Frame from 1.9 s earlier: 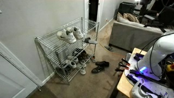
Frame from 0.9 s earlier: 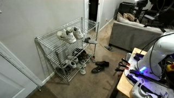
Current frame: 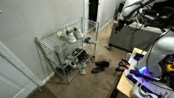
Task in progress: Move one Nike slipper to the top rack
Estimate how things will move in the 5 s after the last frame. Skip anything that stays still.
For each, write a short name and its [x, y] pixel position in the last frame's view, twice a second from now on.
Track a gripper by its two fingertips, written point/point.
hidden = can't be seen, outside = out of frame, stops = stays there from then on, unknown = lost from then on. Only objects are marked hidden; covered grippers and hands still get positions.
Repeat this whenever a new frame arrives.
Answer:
gripper: [119, 31]/[116, 33] [116, 33]/[112, 35] [115, 33]/[112, 35] [112, 36]/[108, 37] [107, 42]/[103, 42] [102, 41]/[98, 40] [101, 43]/[97, 42] [100, 43]/[96, 42] [98, 45]/[95, 42] [96, 45]/[94, 42] [95, 45]/[94, 44]

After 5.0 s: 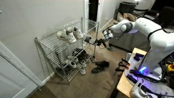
gray Nike slipper: [90, 41] [89, 41] [90, 40] [93, 39] [97, 37] [99, 37] [101, 36] [103, 31] [104, 26] [103, 21] [95, 17]
gripper: [95, 45]/[94, 44] [94, 44]/[94, 43] [94, 42]/[94, 42] [97, 41]/[97, 41] [101, 38]/[101, 38] [103, 38]/[102, 38] [105, 37]/[105, 37] [108, 34]/[107, 34] [111, 29]/[111, 29] [109, 24]/[109, 24] [102, 21]/[102, 20]

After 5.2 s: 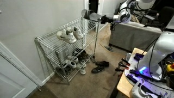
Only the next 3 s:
gray Nike slipper: [91, 16] [85, 16] [84, 18] [86, 20] [86, 22] stops
gripper: [98, 21]/[98, 20] [90, 20]/[90, 20] [89, 22]/[89, 21] [89, 23]/[89, 22] [91, 25]/[90, 22] [94, 26]/[92, 22] [99, 30]/[97, 27]

